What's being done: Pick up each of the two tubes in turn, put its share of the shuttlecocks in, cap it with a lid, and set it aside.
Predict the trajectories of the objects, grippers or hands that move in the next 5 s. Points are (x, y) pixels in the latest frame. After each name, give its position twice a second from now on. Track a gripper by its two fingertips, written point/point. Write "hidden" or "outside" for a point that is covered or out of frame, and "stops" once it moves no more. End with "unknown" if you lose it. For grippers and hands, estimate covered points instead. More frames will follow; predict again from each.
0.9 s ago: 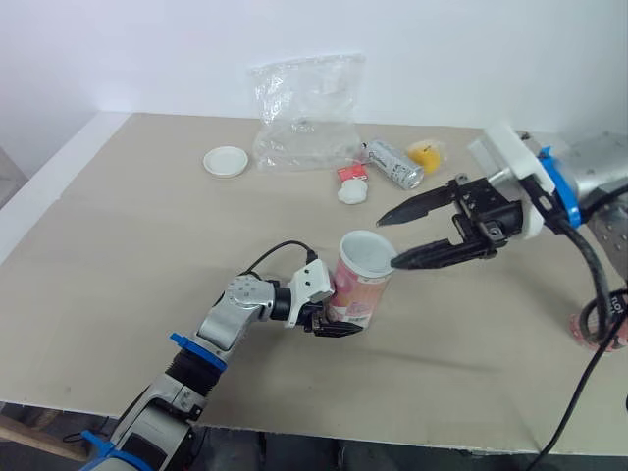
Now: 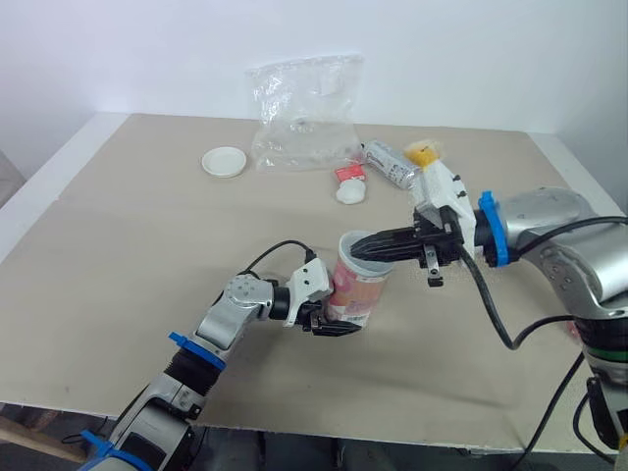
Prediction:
pink shuttlecock tube: (357, 283) (357, 283) (357, 283) (357, 283) (355, 283) (353, 284) (353, 285) (351, 286) (345, 286) (347, 285) (398, 283)
white round lid: (366, 253) (365, 254) (364, 255) (364, 256) (362, 256) (360, 257) (359, 259) (358, 261) (351, 262) (351, 260) (408, 257)
left gripper: (362, 328)/(352, 287) (361, 327)/(351, 286) (360, 327)/(351, 286) (360, 327)/(350, 286) (358, 331)/(347, 285) (347, 332)/(336, 285) (331, 330)/(321, 286) (318, 328)/(308, 286) (319, 325)/(309, 282) (313, 326)/(306, 281) (319, 330)/(311, 283)
right gripper: (350, 254)/(350, 248) (349, 256)/(349, 250) (348, 257)/(349, 252) (389, 236)/(390, 232) (406, 265)/(408, 260) (385, 304)/(390, 288) (360, 319)/(368, 289) (336, 331)/(347, 289) (315, 329)/(326, 289) (315, 323)/(327, 285) (356, 313)/(380, 282)

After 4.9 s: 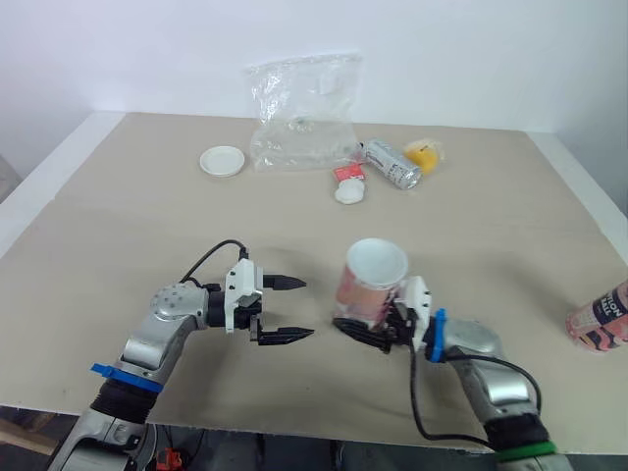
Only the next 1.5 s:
pink shuttlecock tube: (370, 287) (511, 269) (538, 271) (542, 285)
white round lid: (377, 261) (532, 239) (564, 242) (576, 257)
left gripper: (315, 331)/(307, 285) (334, 325)/(325, 276) (339, 327)/(331, 276) (338, 329)/(330, 278)
right gripper: (332, 321)/(349, 285) (454, 282)/(501, 270) (479, 282)/(525, 273) (480, 305)/(527, 293)

